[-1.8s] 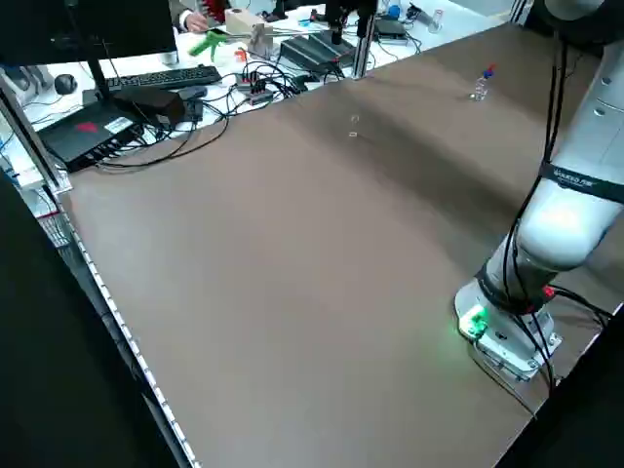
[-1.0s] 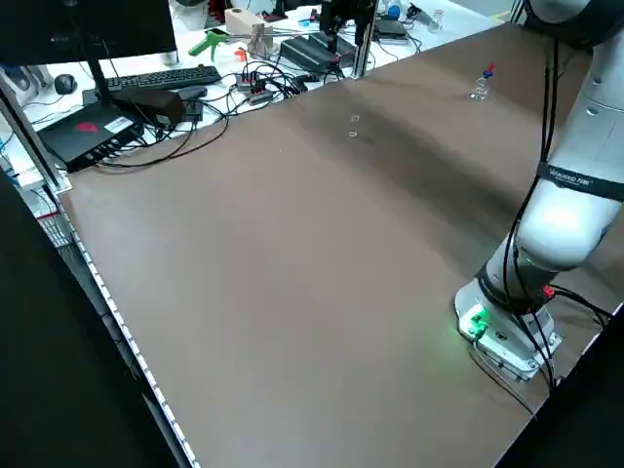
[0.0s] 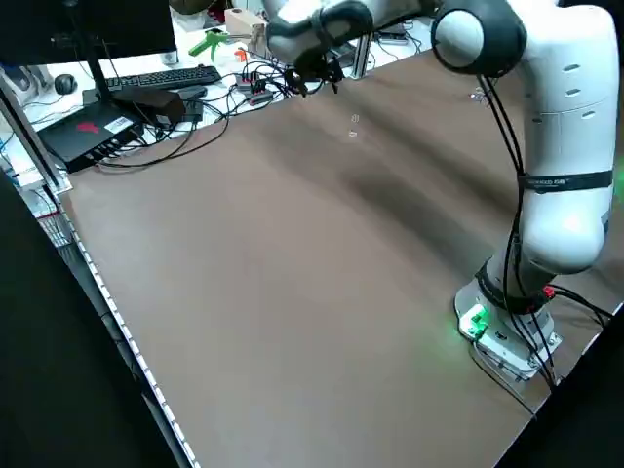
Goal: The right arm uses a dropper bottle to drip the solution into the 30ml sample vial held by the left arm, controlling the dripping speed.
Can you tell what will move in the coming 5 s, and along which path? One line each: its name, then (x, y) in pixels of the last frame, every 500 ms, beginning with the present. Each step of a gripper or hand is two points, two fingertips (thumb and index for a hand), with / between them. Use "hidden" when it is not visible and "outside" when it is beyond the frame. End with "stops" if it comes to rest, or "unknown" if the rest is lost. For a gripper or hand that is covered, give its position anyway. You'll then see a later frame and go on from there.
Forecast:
black robot gripper: (304, 96)/(336, 93) (327, 100)/(349, 110) (335, 106)/(354, 118) (340, 112)/(356, 124) (345, 118)/(358, 131) (349, 121)/(360, 129) (357, 113)/(367, 121) (366, 103)/(377, 111) (394, 91)/(405, 98) (408, 85)/(419, 92) (418, 81)/(428, 88)
human hand: outside outside outside outside outside outside outside (220, 5)/(223, 12) (209, 19)/(211, 25) stops

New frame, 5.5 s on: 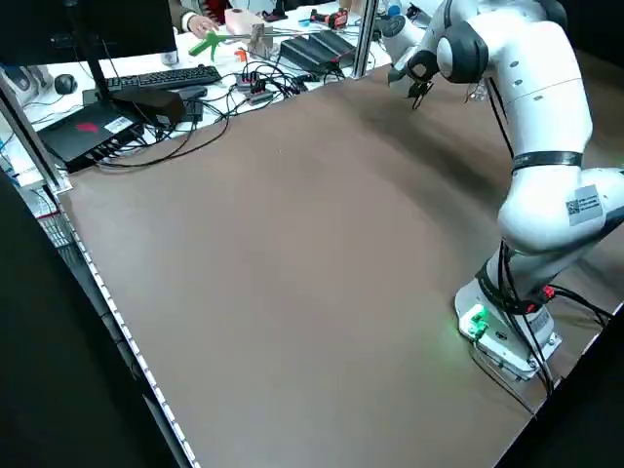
black robot gripper: (426, 77)/(437, 84) (428, 76)/(439, 83) (430, 75)/(441, 82) (433, 74)/(444, 81) (439, 73)/(450, 80) (445, 72)/(456, 79) stops

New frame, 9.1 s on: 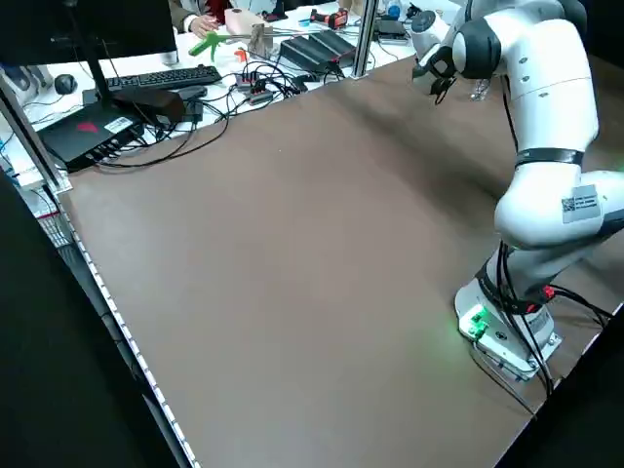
black robot gripper: (448, 72)/(458, 79) (448, 72)/(458, 79) (448, 72)/(458, 79) (445, 72)/(456, 79) (435, 70)/(446, 77) (424, 68)/(434, 75) (399, 68)/(410, 76) (384, 73)/(395, 81) (373, 80)/(383, 87) (361, 87)/(372, 94) (353, 98)/(364, 106)

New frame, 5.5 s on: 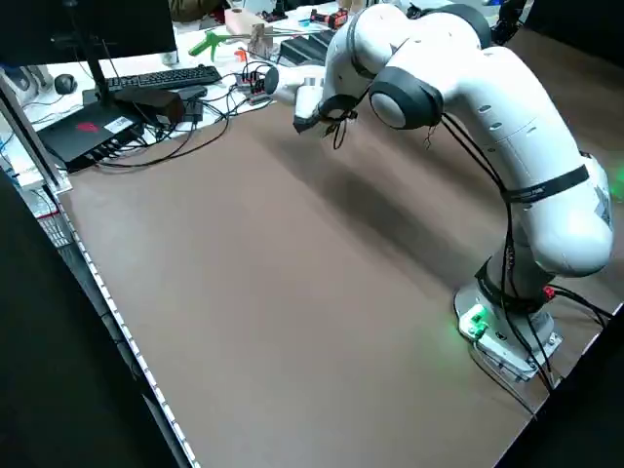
black robot gripper: (346, 109)/(357, 117) (342, 118)/(354, 127) (338, 127)/(352, 136) (334, 131)/(349, 140) (324, 112)/(346, 117) (315, 94)/(343, 94) (309, 77)/(341, 74) (311, 68)/(344, 63) (314, 58)/(347, 52) (318, 46)/(350, 39) (323, 28)/(352, 20)

